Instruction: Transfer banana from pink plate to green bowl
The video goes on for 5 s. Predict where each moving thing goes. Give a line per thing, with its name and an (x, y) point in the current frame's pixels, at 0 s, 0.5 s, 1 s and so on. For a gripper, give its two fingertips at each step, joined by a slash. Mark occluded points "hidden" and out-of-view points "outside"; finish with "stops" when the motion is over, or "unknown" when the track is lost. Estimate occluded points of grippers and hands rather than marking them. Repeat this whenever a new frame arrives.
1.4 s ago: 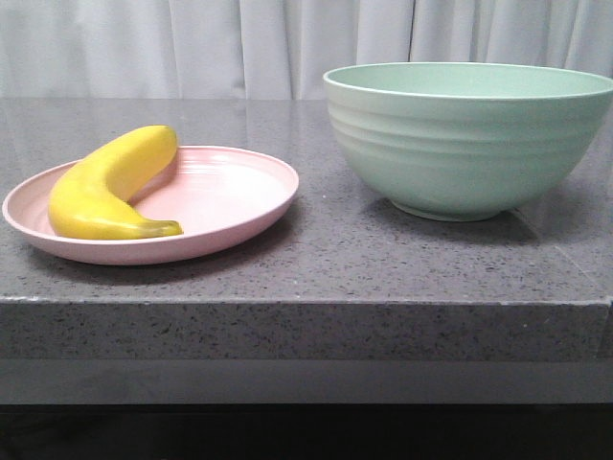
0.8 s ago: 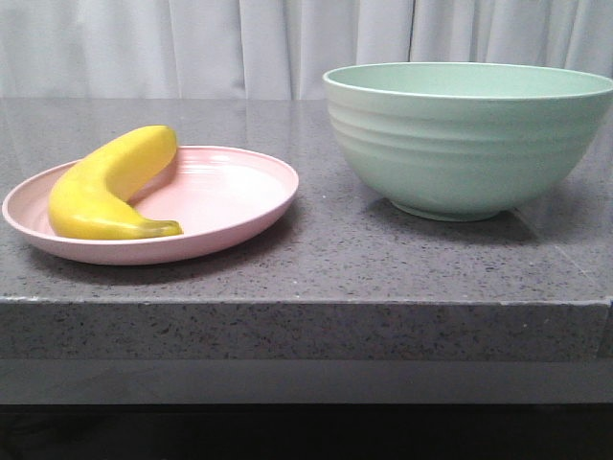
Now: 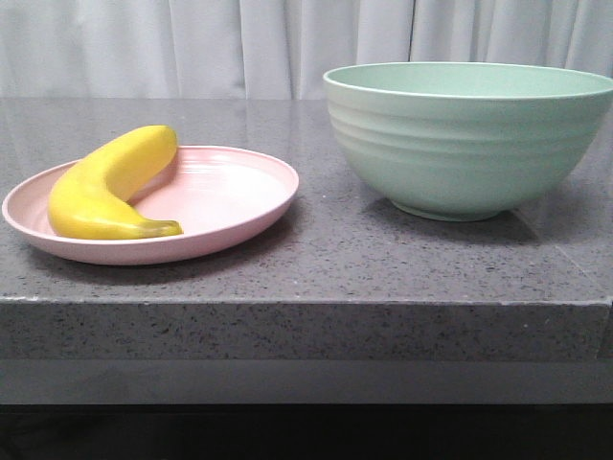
yellow banana: (109, 183) (109, 183) (109, 183) (109, 183) (109, 183) (105, 185) (111, 175) (220, 71) (298, 6) (312, 8) (312, 8)
left black gripper: outside outside outside outside outside (61, 176)/(146, 185) (69, 164)/(148, 177) outside outside outside outside

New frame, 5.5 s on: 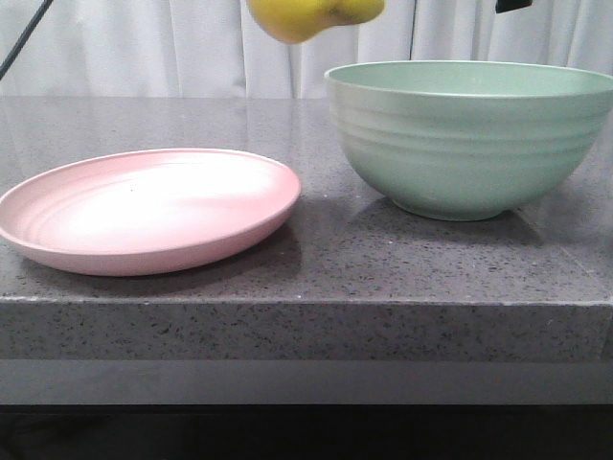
yellow banana: (310, 11) (469, 14) (458, 86) (431, 96) stops
right black gripper: outside outside (417, 58)/(460, 52) (418, 36)/(454, 32) outside outside outside outside outside outside outside

